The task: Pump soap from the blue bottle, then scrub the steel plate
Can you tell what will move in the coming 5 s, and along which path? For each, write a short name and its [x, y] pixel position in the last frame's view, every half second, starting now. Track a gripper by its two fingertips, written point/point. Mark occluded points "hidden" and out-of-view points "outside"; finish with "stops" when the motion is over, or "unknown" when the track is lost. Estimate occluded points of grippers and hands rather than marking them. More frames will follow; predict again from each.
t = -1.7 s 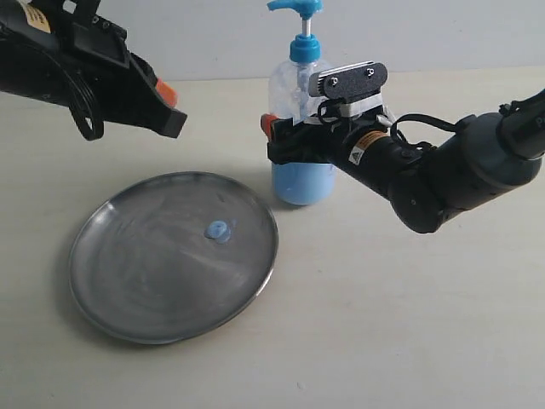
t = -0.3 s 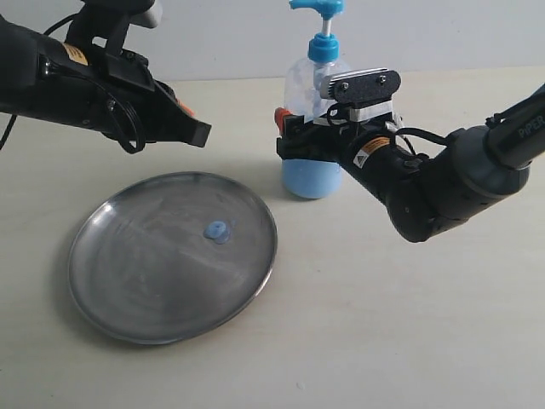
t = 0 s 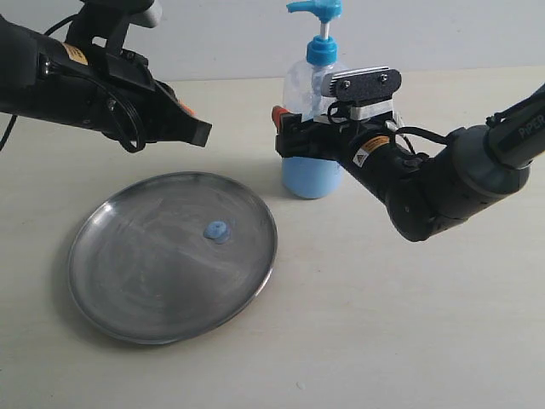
robot's left gripper: [194, 120]/[194, 120] [196, 122]/[197, 122] [198, 122]/[199, 122] [198, 130]/[199, 130] [197, 142]/[198, 142] [207, 192]/[207, 192] [219, 236]/[220, 236] [229, 232]/[229, 233] [234, 229]/[234, 229] [211, 226]/[212, 226] [237, 243]/[237, 243]
robot's right gripper: [276, 113]/[336, 103] [274, 85]/[339, 76] [277, 46]/[349, 32] [298, 64]/[377, 45] [429, 156]/[438, 150] [479, 172]/[480, 172] [469, 172]/[470, 172] [466, 165]/[467, 165] stops

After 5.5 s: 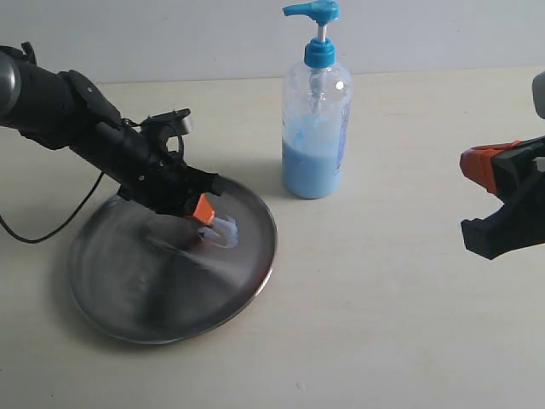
robot's left gripper: [217, 222]/[217, 222] [204, 218]/[205, 218] [239, 237]/[240, 237] [240, 224]/[240, 224] [208, 211]/[208, 211] [218, 232]/[219, 233] [241, 216]/[241, 216] [228, 222]/[228, 223] [218, 226]/[219, 226] [202, 229]/[203, 229] [194, 234]/[194, 235]

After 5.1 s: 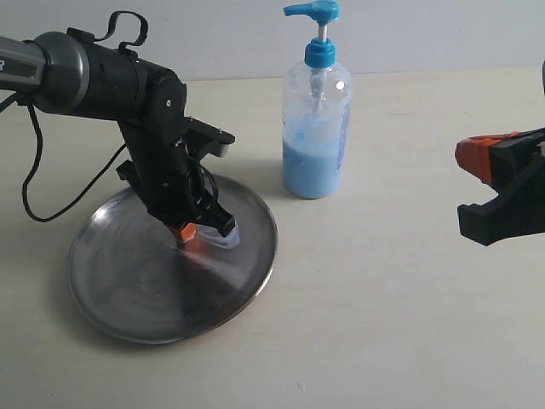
robot's left gripper: [193, 235]/[194, 236] [190, 238]/[191, 239] [205, 251]/[205, 251] [235, 252]/[236, 252] [209, 222]/[210, 222] [199, 228]/[200, 229] [217, 203]/[218, 203] [197, 132]/[198, 132] [128, 102]/[128, 102] [0, 123]/[1, 124] outside

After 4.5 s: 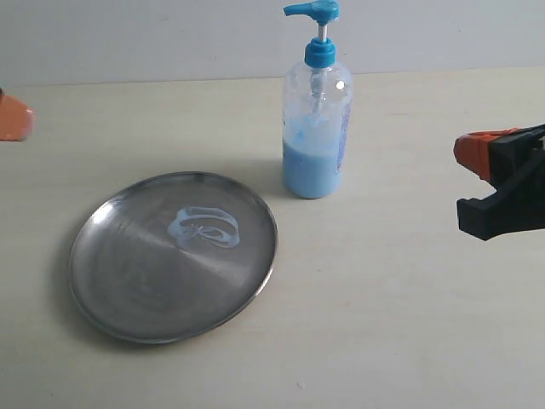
robot's left gripper: [11, 124]/[12, 125] outside outside outside outside outside outside outside outside outside outside
robot's right gripper: [459, 149]/[459, 149] [460, 153]/[460, 153] [514, 117]/[515, 117] outside outside stops

